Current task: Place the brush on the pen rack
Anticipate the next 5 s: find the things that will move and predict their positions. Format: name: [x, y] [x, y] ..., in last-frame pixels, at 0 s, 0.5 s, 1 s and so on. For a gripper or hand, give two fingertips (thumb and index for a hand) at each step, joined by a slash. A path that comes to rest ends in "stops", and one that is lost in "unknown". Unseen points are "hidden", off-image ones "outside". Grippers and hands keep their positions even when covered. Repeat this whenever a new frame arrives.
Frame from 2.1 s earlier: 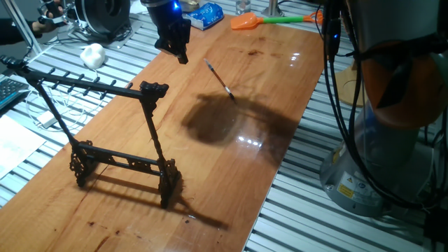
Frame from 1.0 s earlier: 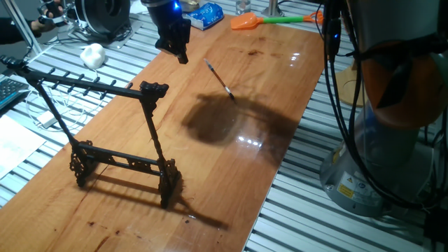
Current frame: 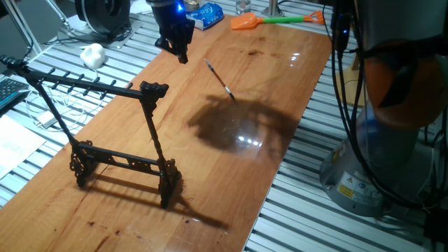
thin calligraphy brush: [221, 81] [221, 81] [221, 81] [221, 81] [220, 82] [215, 80] [211, 62] [210, 52] [209, 52] [208, 55] [205, 59]
human hand on the right: outside outside [265, 55]/[256, 53] [214, 61]/[204, 59] [211, 61]/[204, 62] [211, 60]/[207, 62] [212, 56]/[206, 58] [212, 54]/[205, 56] [209, 54]/[202, 57] [206, 57]/[198, 59] [203, 58]/[194, 60]
gripper: [184, 61]/[184, 61] [183, 63]/[185, 60] [190, 70]/[201, 61] [202, 65]/[213, 56] [218, 58]/[228, 49] [226, 58]/[235, 50] [209, 61]/[220, 53] [201, 64]/[212, 56] [200, 65]/[212, 58] [201, 66]/[213, 58] [204, 65]/[211, 61]

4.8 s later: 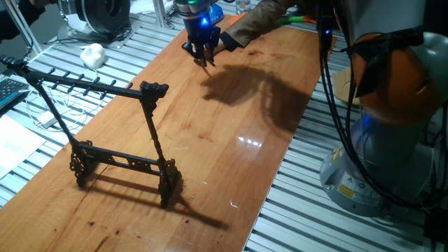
thin calligraphy brush: [206, 57] [204, 61] [202, 60] [199, 59] [194, 60] [186, 65] [182, 71] [181, 70] [180, 69] [175, 70] [164, 74]
human hand on the left: outside outside outside outside outside outside [27, 6]/[35, 2] [33, 7]/[41, 3] [39, 9]/[48, 4] [36, 9]/[45, 5] [30, 10]/[38, 5]
human hand on the right: [204, 58]/[195, 61] [201, 59]/[191, 59] [228, 40]/[219, 36] outside outside outside [301, 7]/[293, 5] stops
gripper: [203, 65]/[211, 60] [206, 64]/[209, 62] [207, 62]/[208, 61] [202, 60]/[204, 59] [194, 63]/[196, 62] [186, 72]/[188, 71] [181, 76]/[184, 76] [180, 76]/[183, 75] [180, 75]/[183, 75] [179, 76]/[181, 75] [164, 79]/[167, 79]

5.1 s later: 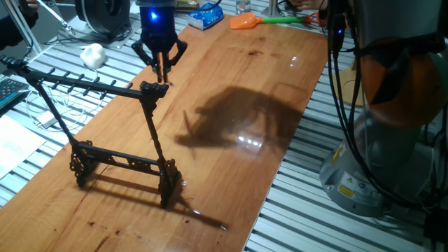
thin calligraphy brush: [162, 76] [158, 79] [156, 80] [155, 80] [153, 81] [151, 83] [149, 84] [150, 83] stops
gripper: [162, 80]/[165, 81] [156, 84]/[159, 84] [157, 85]/[160, 85] [157, 85]/[160, 84] [157, 85]/[160, 85] [149, 85]/[152, 85] [145, 86]/[148, 86] [145, 85]/[148, 86] [145, 81]/[148, 81] stops

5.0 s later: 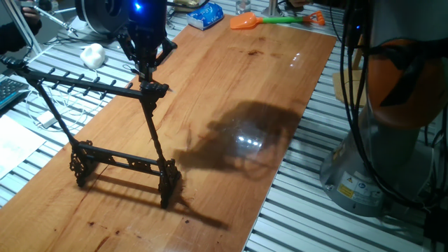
thin calligraphy brush: [150, 80] [150, 76] [150, 76] [148, 77] [145, 78] [143, 84] [141, 90] [141, 92] [140, 94] [139, 96] [139, 98]
human hand on the left: [28, 13]/[36, 8] [29, 12]/[37, 7] [34, 8]/[43, 4] [37, 7]/[46, 3] [41, 6]/[49, 3] [39, 7]/[48, 4] [38, 8]/[47, 5] stops
gripper: [144, 80]/[147, 81] [144, 76]/[147, 77] [145, 76]/[148, 77] [145, 76]/[148, 77] [142, 78]/[145, 79] [136, 85]/[139, 86] [134, 91]/[137, 92] [135, 94]/[138, 95] [134, 95]/[137, 96] [134, 98]/[137, 98] [134, 101]/[138, 102]

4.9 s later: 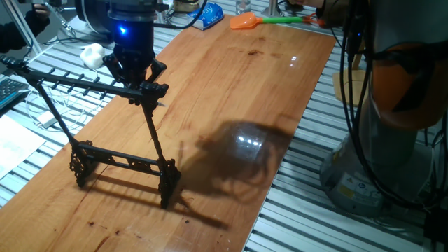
thin calligraphy brush: [139, 98] [139, 98] [137, 127] [131, 127] stops
gripper: [135, 101]/[138, 102] [134, 101]/[137, 102] [128, 100]/[143, 102] [123, 82]/[142, 84] [142, 79]/[145, 79] [158, 77]/[158, 77] [159, 76]/[159, 76] [159, 76]/[159, 76] [159, 75]/[159, 75] [169, 71]/[169, 71] [184, 69]/[184, 69]

